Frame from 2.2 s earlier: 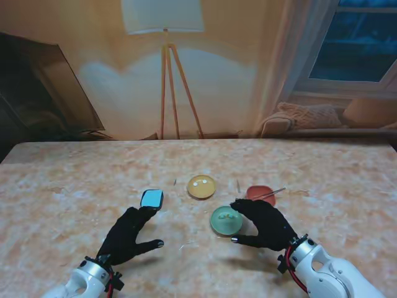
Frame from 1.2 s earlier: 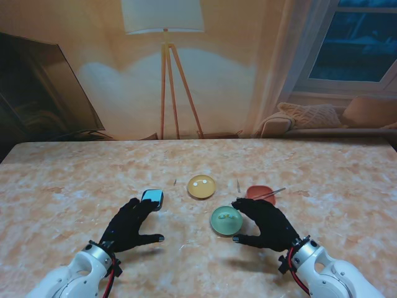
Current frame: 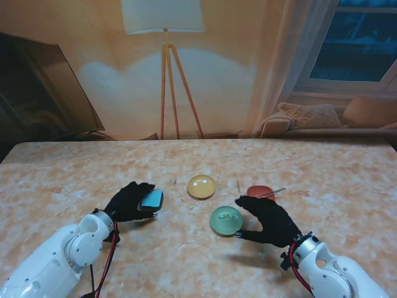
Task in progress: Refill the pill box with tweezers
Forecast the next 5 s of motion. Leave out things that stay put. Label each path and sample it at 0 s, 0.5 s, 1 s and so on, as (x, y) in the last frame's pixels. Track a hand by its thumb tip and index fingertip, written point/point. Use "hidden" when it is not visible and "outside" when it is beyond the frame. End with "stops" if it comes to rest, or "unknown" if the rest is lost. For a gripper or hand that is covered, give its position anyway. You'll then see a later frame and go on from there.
black pill box with light blue lid: (152, 200) (152, 200) (152, 199) (152, 199) (153, 199) (154, 201) (158, 206) (166, 214) (175, 226) (176, 232) (176, 231)
left robot hand: (156, 215)/(154, 186) (155, 215)/(155, 186) (154, 214)/(153, 186) (153, 212)/(155, 185) (154, 212)/(154, 185) (155, 215)/(154, 187) (160, 220)/(158, 191) (167, 230)/(166, 198) (177, 243)/(175, 211) (177, 249)/(177, 217) (177, 250)/(175, 215)

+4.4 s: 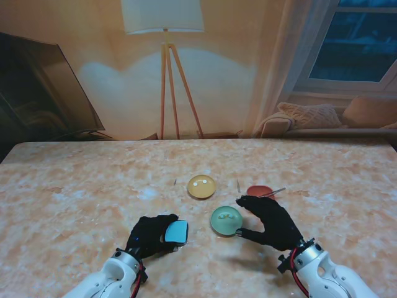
left robot hand: (177, 248)/(177, 217) (177, 250)/(175, 215) (176, 249)/(172, 213) (173, 248)/(169, 215) (174, 245)/(170, 217) (174, 245)/(169, 217) (174, 245)/(169, 217) (174, 243)/(170, 217) stops
right robot hand: (236, 232)/(236, 201) (235, 233)/(236, 201) (236, 233)/(236, 202) (236, 233)/(236, 202) (234, 231)/(236, 207) (225, 218)/(228, 221) (202, 222)/(207, 228) (192, 228)/(195, 235) (186, 225)/(190, 233) (183, 224)/(188, 232) (182, 223)/(187, 232)

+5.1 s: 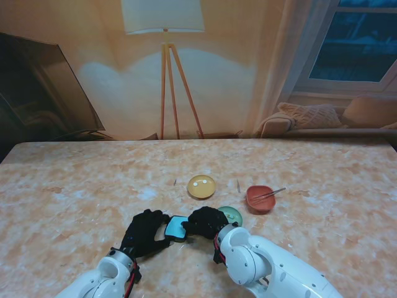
left robot hand: (172, 242)/(169, 217) (172, 242)/(169, 217) (172, 242)/(168, 217) (172, 242)/(169, 217) (171, 242)/(169, 217) (171, 242)/(168, 217) (167, 243)/(164, 216) (155, 237)/(147, 210) (153, 222)/(145, 194) (154, 219)/(146, 191) (155, 217)/(146, 190)
right robot hand: (182, 223)/(187, 232) (180, 220)/(185, 229) (178, 216)/(184, 224) (176, 214)/(183, 222) (170, 212)/(177, 219) (166, 209)/(173, 216) (169, 210)/(177, 214) (189, 210)/(193, 201) (226, 206)/(226, 186) (252, 202)/(251, 183) (263, 198)/(260, 181)

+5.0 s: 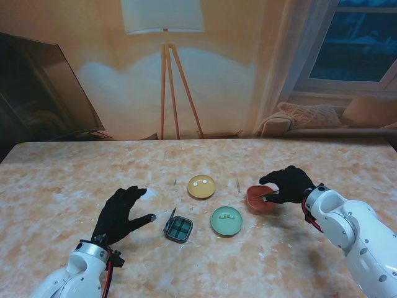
metal tweezers: (268, 194) (268, 195) (268, 195) (268, 195) (268, 195) (268, 195) (271, 193) (272, 193) (263, 197) (245, 209) (241, 211)
left robot hand: (155, 217)/(146, 190) (155, 216)/(146, 190) (154, 215)/(145, 190) (154, 215)/(144, 191) (153, 215)/(144, 192) (152, 216)/(143, 193) (152, 217)/(143, 195) (151, 218)/(142, 196) (150, 219)/(142, 197) (148, 221)/(140, 199) (146, 223)/(138, 201)
right robot hand: (263, 198)/(260, 181) (264, 199)/(260, 185) (265, 200)/(259, 188) (265, 199)/(260, 189) (264, 198)/(260, 189) (265, 197)/(261, 190) (269, 195)/(265, 189) (271, 194)/(267, 188) (261, 199)/(257, 193) (245, 212)/(240, 206) (240, 214)/(235, 208)

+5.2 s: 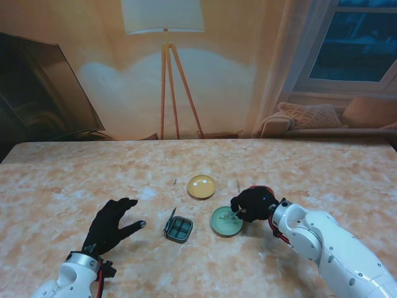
metal tweezers: (239, 212) (236, 211) (235, 211) (233, 212) (232, 212) (231, 212) (232, 210) (221, 211) (204, 218) (197, 223) (196, 223)
green and yellow capsule: (223, 217) (223, 217) (222, 217) (221, 218) (221, 218) (221, 218) (219, 216) (208, 217) (190, 224) (183, 230) (183, 232)
right robot hand: (238, 215)/(233, 209) (235, 213)/(231, 207) (234, 213)/(230, 207) (232, 214)/(228, 208) (231, 214)/(227, 208) (231, 214)/(227, 208) (231, 212)/(227, 206) (219, 214)/(216, 207) (203, 221)/(199, 214) (196, 226)/(193, 219) (196, 226)/(192, 220)

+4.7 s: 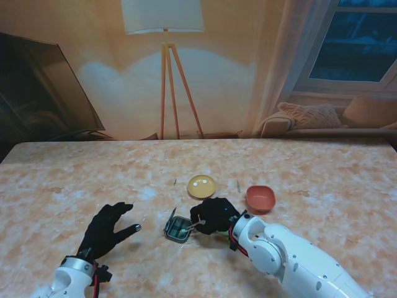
metal tweezers: (196, 224) (196, 223) (196, 221) (212, 212) (235, 212) (244, 212) (242, 211) stops
right robot hand: (195, 227)/(192, 220) (196, 225)/(193, 219) (196, 223)/(193, 217) (213, 215)/(210, 208) (235, 214)/(233, 207) (245, 215)/(242, 208) (243, 213)/(240, 206) (240, 212)/(237, 205) stops

